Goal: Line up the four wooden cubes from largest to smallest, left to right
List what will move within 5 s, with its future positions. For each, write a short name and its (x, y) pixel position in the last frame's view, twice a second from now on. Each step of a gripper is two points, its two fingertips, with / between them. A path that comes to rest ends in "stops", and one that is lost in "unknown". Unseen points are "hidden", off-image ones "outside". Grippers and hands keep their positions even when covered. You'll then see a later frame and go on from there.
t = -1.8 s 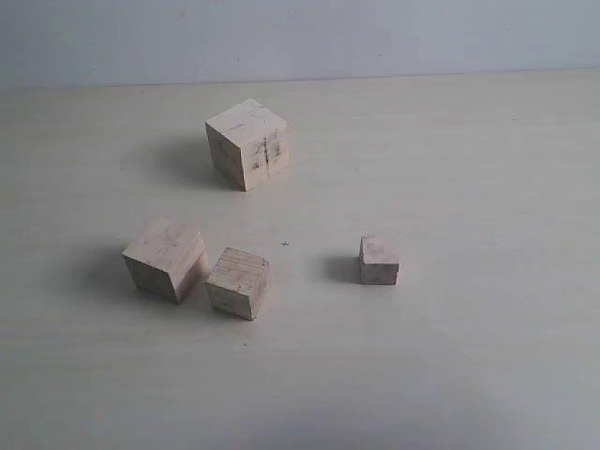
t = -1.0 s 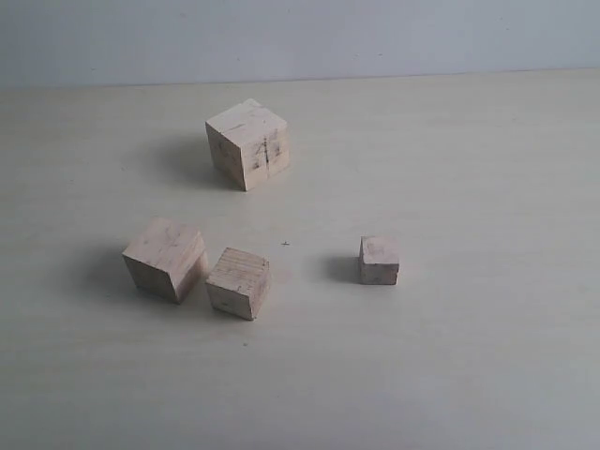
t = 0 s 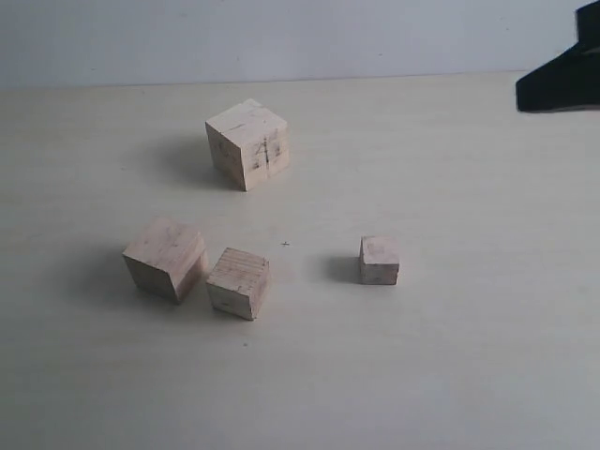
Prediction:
largest wooden cube: (247, 144) (247, 144) (247, 144) (247, 144) (247, 144) (247, 144) (243, 144) (243, 145) (217, 166) (184, 192) (152, 217)
second-largest wooden cube: (166, 259) (166, 259) (166, 259) (166, 259) (166, 259) (166, 259) (166, 259) (166, 259) (161, 267) (154, 277) (147, 287)
robot's right gripper: (513, 102)/(513, 102) (474, 50)/(474, 50) (316, 61)/(355, 63) (266, 77)/(312, 80) (228, 107)/(280, 88) (220, 134)/(273, 108) (207, 138)/(262, 112) (210, 150)/(264, 124) (217, 161)/(261, 137) (179, 219)/(192, 175) (148, 238)/(163, 190)

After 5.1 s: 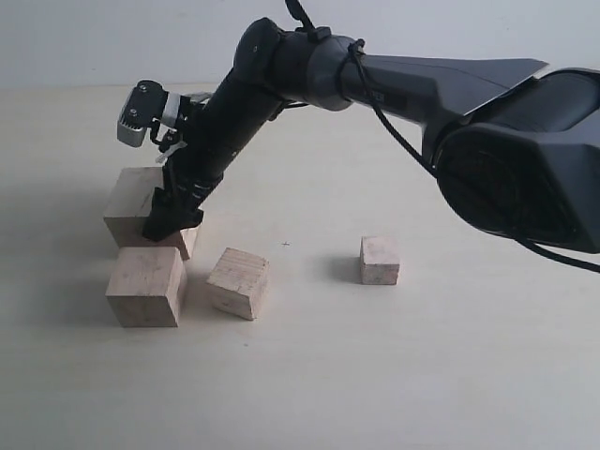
largest wooden cube: (153, 213) (155, 203) (165, 198) (172, 196) (178, 194) stops
robot's right gripper: (148, 233)/(165, 186) (153, 227)/(165, 177) (181, 218)/(190, 170) (183, 218)/(188, 170) (181, 215)/(187, 167) (178, 211)/(187, 163) (171, 214)/(186, 159) (144, 134)/(171, 79) (86, 175)/(112, 132) (114, 207)/(145, 158) (137, 266)/(165, 210)

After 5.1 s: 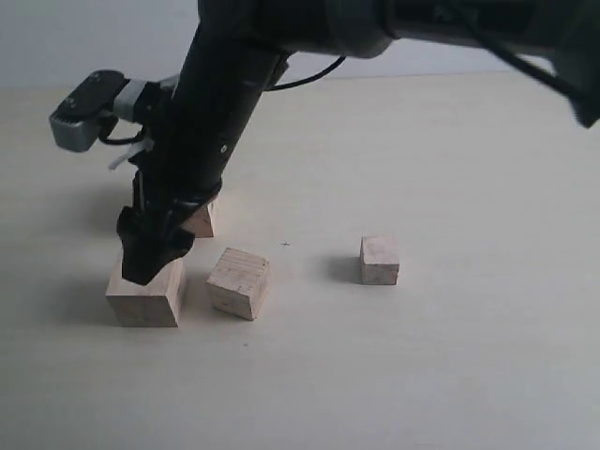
second-largest wooden cube: (147, 287) (147, 287) (154, 293) (154, 294) (157, 296) (172, 281) (236, 200) (269, 159) (258, 178) (246, 198) (242, 200)
robot's right gripper: (128, 281)/(156, 224) (134, 294)/(157, 236) (126, 306)/(150, 248) (132, 314)/(166, 261) (134, 330)/(169, 277) (160, 322)/(186, 271) (232, 159)/(251, 119) (259, 185)/(264, 149) (256, 208)/(256, 172) (250, 221)/(252, 188) (244, 216)/(249, 179)

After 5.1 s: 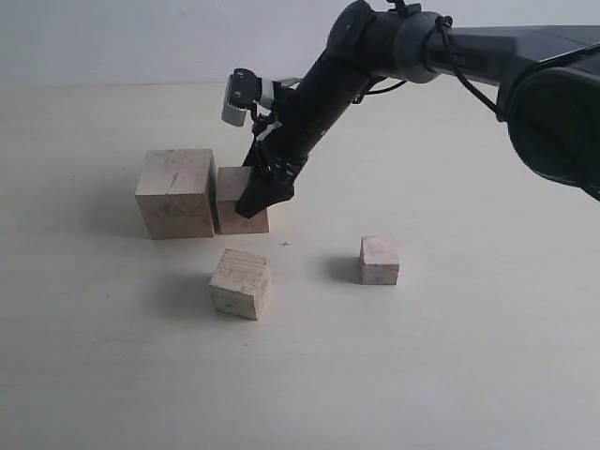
robot's right gripper: (243, 211)/(248, 175) (239, 203)/(249, 163) (278, 167)/(291, 133) (291, 159)/(308, 137) (269, 215)/(285, 190) (279, 212)/(297, 192) (270, 204)/(290, 185) (267, 196)/(288, 178) (291, 193)/(311, 173) (240, 250)/(261, 225) (220, 280)/(254, 234)

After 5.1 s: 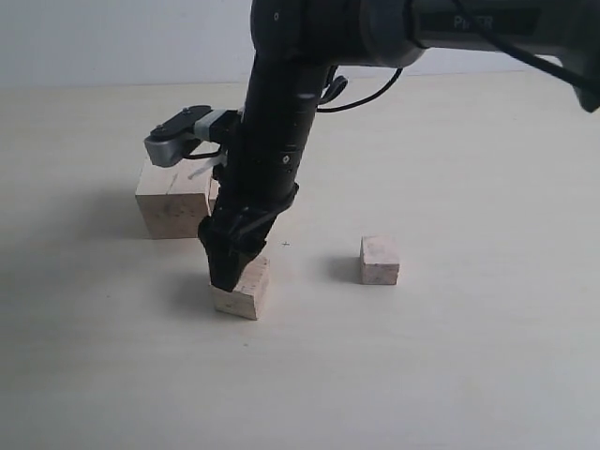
third-largest wooden cube: (240, 284) (240, 284) (247, 277) (312, 229) (322, 174) (307, 177) (295, 194) (284, 199) (281, 200) stops
robot's right gripper: (221, 288)/(254, 241) (224, 299)/(252, 252) (238, 299)/(259, 264) (296, 244)/(309, 210) (326, 208)/(333, 181) (304, 184)/(310, 155) (291, 212)/(296, 185) (282, 217)/(281, 189) (278, 217)/(279, 190) (277, 218)/(278, 191) (276, 230)/(282, 195)

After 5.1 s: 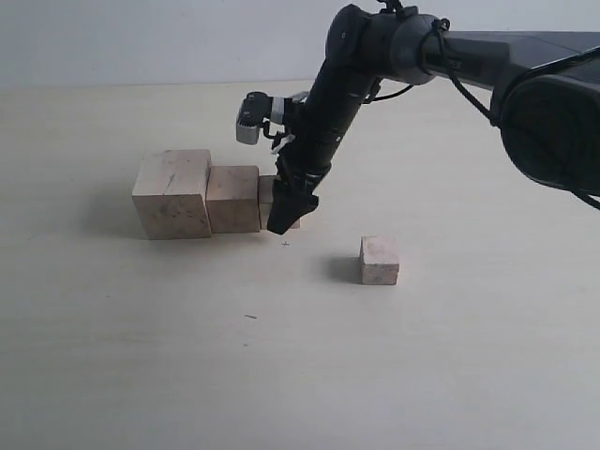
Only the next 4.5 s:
robot's right gripper: (276, 229)/(282, 194) (278, 198)/(294, 164) (284, 107)/(332, 87) (346, 224)/(399, 205) (334, 228)/(392, 218) (343, 251)/(407, 255) (340, 241)/(404, 251) (343, 249)/(403, 262) (350, 265)/(406, 276) (369, 275)/(410, 278)

